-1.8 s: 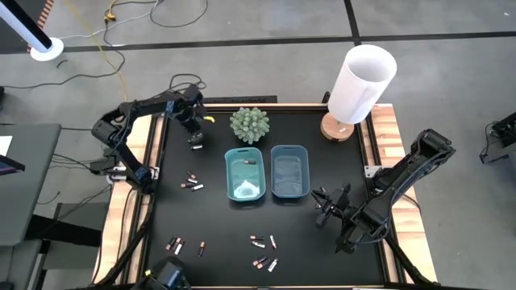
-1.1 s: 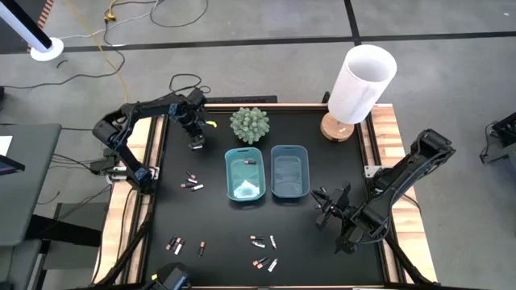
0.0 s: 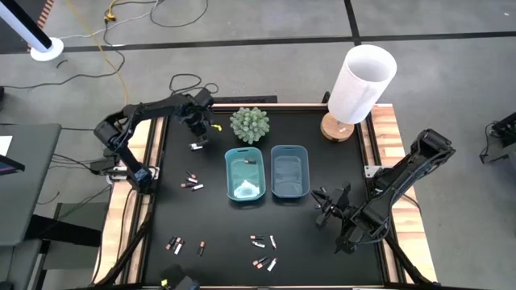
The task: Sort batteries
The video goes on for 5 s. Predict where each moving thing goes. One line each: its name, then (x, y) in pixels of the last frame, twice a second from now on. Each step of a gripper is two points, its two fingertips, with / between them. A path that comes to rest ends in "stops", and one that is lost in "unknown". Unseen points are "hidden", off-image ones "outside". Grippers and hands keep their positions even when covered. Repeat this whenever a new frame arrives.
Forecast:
black and white battery: (202, 143) (215, 144) (264, 175) hidden hidden hidden (292, 165) (293, 161) stops
left gripper: (202, 144)/(202, 140) (215, 146)/(216, 142) (263, 177)/(264, 173) (283, 188)/(284, 184) (283, 190)/(284, 182) (270, 176)/(272, 168) (243, 153)/(244, 145) (207, 143)/(207, 135) (191, 154)/(191, 145) stops

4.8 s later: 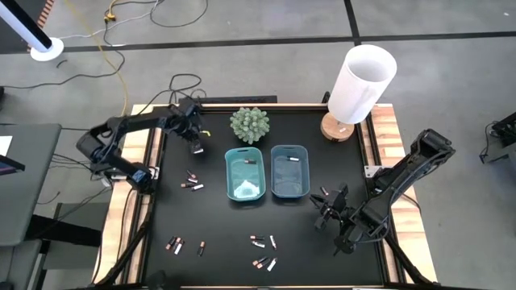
black and white battery: (196, 148) (196, 152) (197, 155) (198, 155) (198, 155) (198, 155) (198, 153) (211, 154) (243, 164) (262, 170) hidden
left gripper: (194, 151)/(194, 144) (195, 155)/(195, 148) (196, 157)/(195, 151) (196, 158)/(196, 152) (197, 159)/(196, 154) (198, 159)/(197, 154) (198, 156)/(198, 151) (211, 156)/(210, 152) (242, 167)/(243, 162) (266, 178)/(267, 173) (277, 189)/(278, 183)

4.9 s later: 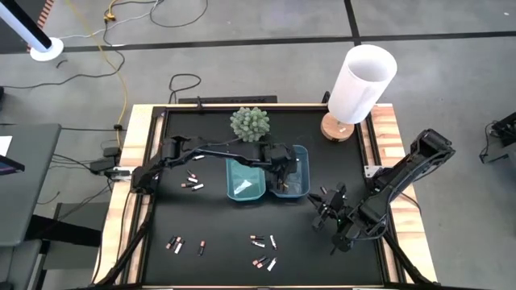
black and white battery: (198, 157) (198, 157) (198, 157) (198, 157) (198, 157) (198, 157) (198, 159) (199, 163) (199, 168) (200, 174) (200, 176)
left gripper: (277, 188)/(277, 184) (277, 189)/(278, 182) (278, 182)/(280, 174) (242, 153)/(244, 145) (221, 159)/(221, 151) (199, 165)/(198, 157) (196, 167)/(194, 159) (198, 169)/(195, 162) (199, 173)/(197, 167) (201, 177)/(198, 172) (202, 178)/(199, 174)

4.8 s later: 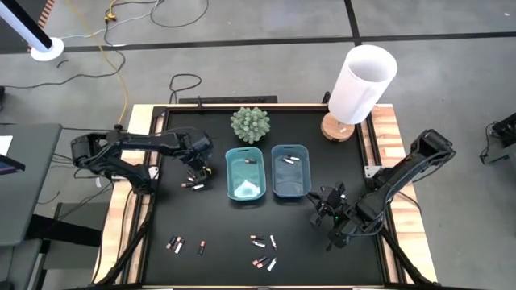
black and white battery: (200, 177) (201, 173) (211, 160) (256, 178) hidden (289, 174) (289, 174) (289, 174) (289, 173) (290, 175) (290, 179)
left gripper: (202, 180)/(199, 176) (202, 176)/(199, 172) (211, 163)/(210, 159) (256, 180)/(256, 176) (275, 188)/(276, 184) (278, 189)/(280, 182) (261, 184)/(263, 176) (224, 188)/(224, 180) (188, 191)/(188, 183) (185, 196)/(185, 188) (185, 199)/(186, 191)
right gripper: (316, 225)/(311, 219) (316, 225)/(311, 219) (316, 225)/(311, 219) (316, 225)/(311, 220) (317, 228)/(312, 222) (318, 230)/(313, 224) (318, 230)/(314, 225) (318, 230)/(314, 225) (327, 220)/(323, 214) (338, 204)/(335, 197) (339, 197)/(339, 189)

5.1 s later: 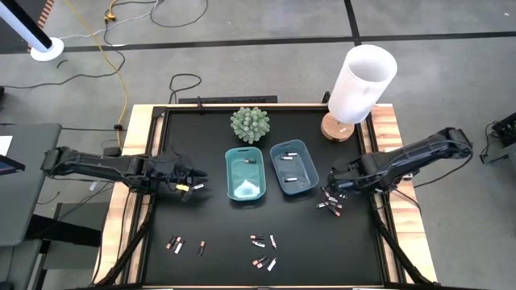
black and white battery: (341, 195) hidden hidden hidden hidden hidden (335, 190) hidden hidden hidden (298, 164)
right gripper: (339, 196)/(339, 188) (340, 200)/(342, 192) (340, 203)/(343, 196) (340, 203)/(343, 198) (340, 202)/(342, 198) (337, 198)/(339, 194) (327, 190)/(330, 186) (311, 184)/(313, 180) (294, 177)/(297, 173) (292, 179)/(297, 173) (319, 185)/(324, 178)

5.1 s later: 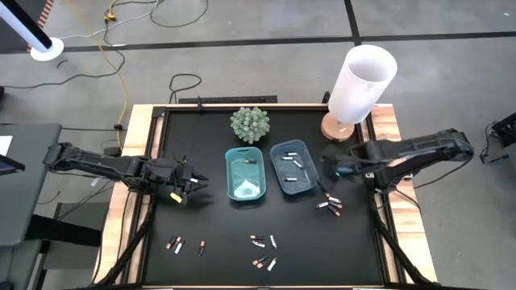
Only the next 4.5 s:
right gripper: (326, 186)/(331, 180) (326, 194)/(331, 188) (326, 201)/(331, 194) (326, 201)/(330, 196) (327, 201)/(330, 197) (323, 197)/(326, 193) (287, 184)/(290, 180) (262, 180)/(264, 175) (251, 188)/(254, 183) (246, 190)/(250, 184)

